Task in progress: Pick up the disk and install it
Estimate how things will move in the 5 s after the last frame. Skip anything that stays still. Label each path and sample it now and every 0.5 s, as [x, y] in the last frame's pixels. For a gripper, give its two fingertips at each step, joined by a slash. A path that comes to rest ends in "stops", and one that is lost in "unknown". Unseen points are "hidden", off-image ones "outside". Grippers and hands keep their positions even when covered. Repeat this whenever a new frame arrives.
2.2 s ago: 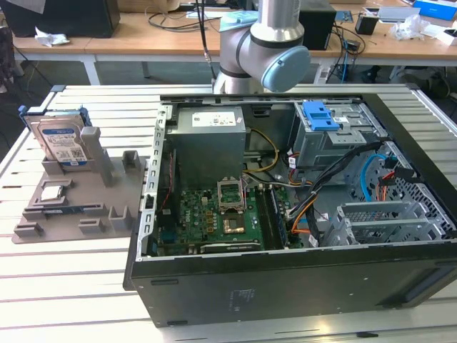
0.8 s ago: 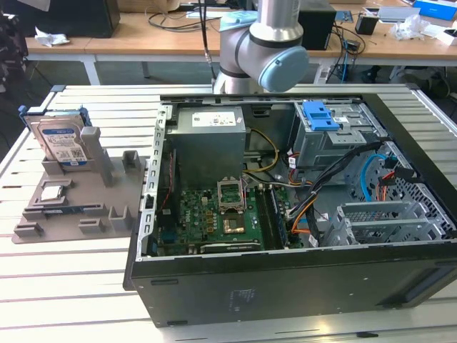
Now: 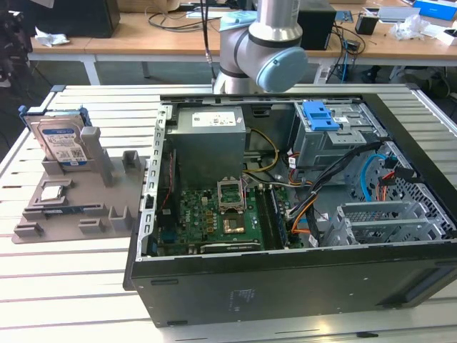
black two-finger gripper: [11, 95]/[24, 82] [12, 94]/[25, 81] [13, 94]/[26, 81] [15, 97]/[28, 84] [17, 100]/[30, 87] [21, 104]/[32, 91] [23, 105]/[34, 92] [24, 106]/[35, 94] [26, 108]/[37, 95] [30, 112]/[40, 100] [35, 117]/[44, 105]

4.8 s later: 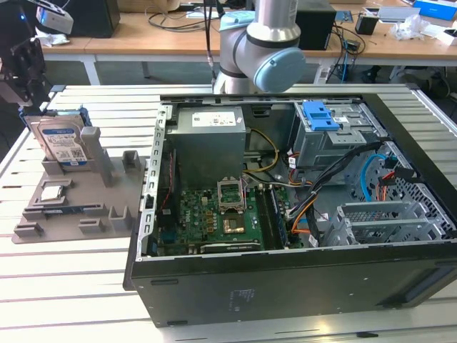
black two-finger gripper: [34, 115]/[43, 103] [38, 120]/[46, 108] [41, 124]/[49, 113] [42, 127]/[50, 116] [44, 131]/[51, 119] [45, 133]/[53, 121] [46, 134]/[54, 122] stops

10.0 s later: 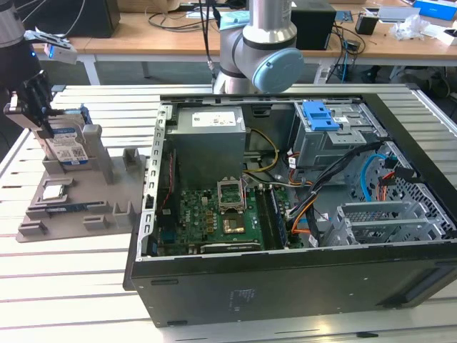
hard disk in blue caddy: [64, 137] [63, 136] [60, 130] [59, 126] [57, 123] [56, 121] [55, 118] [53, 116] [51, 113] [50, 109] [48, 104]
black two-finger gripper: [46, 137]/[50, 129] [45, 136]/[49, 128] [42, 130]/[46, 122] [40, 126]/[44, 118] [38, 123]/[42, 115] [36, 119]/[40, 111] [35, 116]/[39, 108] [33, 114]/[37, 106] [31, 110]/[34, 102] [28, 106]/[32, 98] [26, 101]/[30, 93]

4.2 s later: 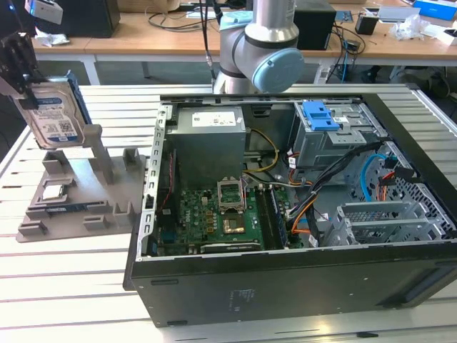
hard disk in blue caddy: [51, 111] [49, 107] [47, 103] [46, 98] [44, 92] [41, 85] [39, 79] [36, 71] [34, 66] [31, 61] [29, 56]
black two-finger gripper: [30, 109]/[34, 101] [27, 104]/[31, 96] [25, 99]/[29, 91] [22, 94]/[26, 86] [18, 88]/[23, 80] [15, 81]/[19, 73] [11, 74]/[15, 66] [7, 66]/[11, 58] [3, 60]/[8, 52] [1, 54]/[5, 46] [0, 49]/[2, 41]

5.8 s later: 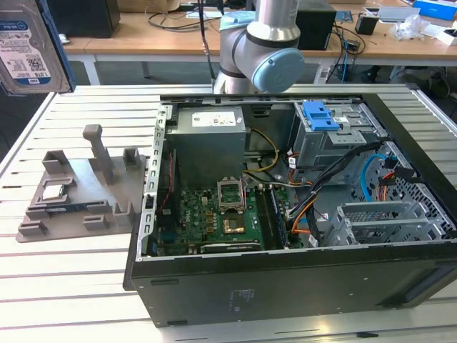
hard disk in blue caddy: [23, 44] [17, 28] [14, 22] [14, 23] [14, 23] [18, 24] [23, 24] [31, 24] [39, 25] [47, 25] [55, 25]

